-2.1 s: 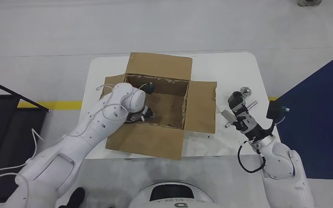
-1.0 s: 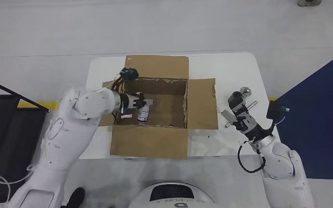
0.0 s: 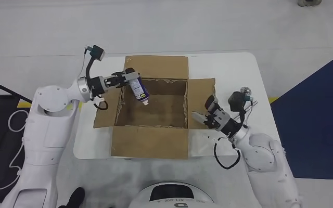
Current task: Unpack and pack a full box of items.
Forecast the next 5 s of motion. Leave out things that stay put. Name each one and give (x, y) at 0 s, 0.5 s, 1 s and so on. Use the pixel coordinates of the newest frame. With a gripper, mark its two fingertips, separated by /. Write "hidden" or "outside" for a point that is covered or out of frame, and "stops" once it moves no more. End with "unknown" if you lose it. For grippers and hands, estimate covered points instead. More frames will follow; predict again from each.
blue spray can: (138, 88) (141, 85) (149, 88) (144, 86) (147, 85) (148, 84) (148, 83) (147, 83) (146, 83) stops
robot's left gripper: (137, 74)/(139, 74) (141, 71)/(143, 71) (149, 73)/(152, 75) (147, 72)/(149, 73) (146, 71)/(148, 73) (144, 71)/(145, 73) (145, 70)/(146, 71) (146, 70)/(146, 71) (145, 70)/(145, 71) stops
robot's right gripper: (191, 114)/(207, 98) (162, 117)/(183, 97) (133, 109)/(160, 89) (138, 93)/(149, 87) (146, 89)/(156, 84) (148, 90)/(158, 84) (148, 89)/(158, 84) (147, 89)/(157, 83) (145, 89)/(155, 84) (145, 92)/(157, 85) (142, 91)/(152, 86)

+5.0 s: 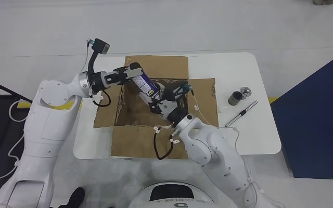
blue spray can: (144, 83) (142, 84) (143, 84) (148, 84) (181, 83) (222, 82) (253, 94) (261, 102) (264, 110) (265, 113) (266, 115)
robot's left gripper: (143, 70)/(143, 71) (141, 71)/(141, 72) (141, 70)/(141, 71) (136, 71)/(134, 73) (117, 70)/(108, 71) stops
robot's right gripper: (142, 91)/(152, 86) (139, 94)/(153, 86) (140, 92)/(150, 86) (144, 91)/(154, 85) (209, 81)/(219, 80) (229, 82)/(237, 83) (250, 100)/(261, 101) (253, 102)/(264, 104) (266, 114)/(277, 114) (265, 117)/(275, 115) (265, 118)/(276, 115)

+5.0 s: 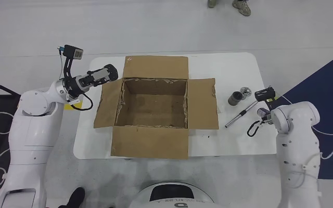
blue spray can: (266, 115) (259, 121) (259, 120) (264, 124) (261, 125) (258, 124) (255, 123) stops
robot's right gripper: (265, 118)/(276, 115) (261, 124)/(269, 118) (260, 123)/(268, 117) (272, 130)/(280, 124) (263, 129)/(270, 122) (261, 128)/(267, 120) (258, 126)/(264, 119) (257, 125)/(263, 117) (256, 126)/(263, 115) (254, 127)/(263, 113) (245, 125)/(264, 100)

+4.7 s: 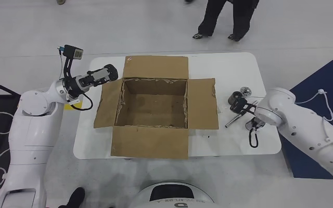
open cardboard box: (155, 106) (155, 106) (155, 106) (156, 107) (159, 108) (163, 110) (170, 111) (179, 111) (184, 114) (190, 117) (192, 118)
small dark and white item: hidden hidden hidden hidden hidden (177, 129) (183, 131) (191, 133) (195, 136) (199, 138) (201, 139)
robot's left gripper: (117, 70)/(107, 72) (117, 70)/(107, 72) (117, 70)/(107, 72) (117, 70)/(107, 72) (116, 70)/(114, 74) (120, 87)/(136, 99) (134, 84)/(151, 101) (146, 86)/(161, 106) (156, 91)/(171, 113) (174, 98)/(186, 119) (173, 98)/(186, 116)
robot's right gripper: (251, 130)/(266, 109) (247, 120)/(265, 98) (255, 123)/(271, 99) (250, 123)/(256, 90) (251, 134)/(254, 97) stops

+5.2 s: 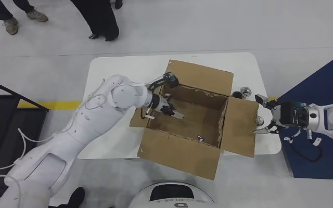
open cardboard box: (192, 118) (190, 118) (177, 113) (165, 108) (163, 107) stops
small dark and white item: (201, 139) (200, 139) (191, 133) (182, 126) (180, 125) stops
robot's left gripper: (169, 99)/(183, 118) (162, 98)/(180, 114) (149, 97)/(168, 111) (132, 96)/(151, 106) (132, 92)/(148, 103) (137, 93)/(154, 110) (150, 94)/(165, 116) (150, 94)/(165, 116) (150, 94)/(165, 116) (144, 90)/(161, 113) (150, 89)/(163, 116)

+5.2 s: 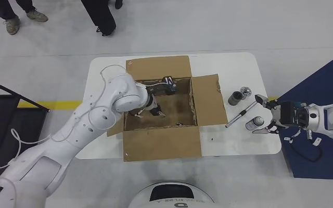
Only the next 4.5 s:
robot's left gripper: (153, 90)/(164, 118) (161, 96)/(167, 126) (168, 99)/(171, 129) (170, 96)/(174, 126) (170, 96)/(174, 126) (170, 96)/(174, 126) (171, 90)/(176, 118) (175, 102)/(178, 126) (179, 108)/(180, 128) (184, 118)/(184, 118)

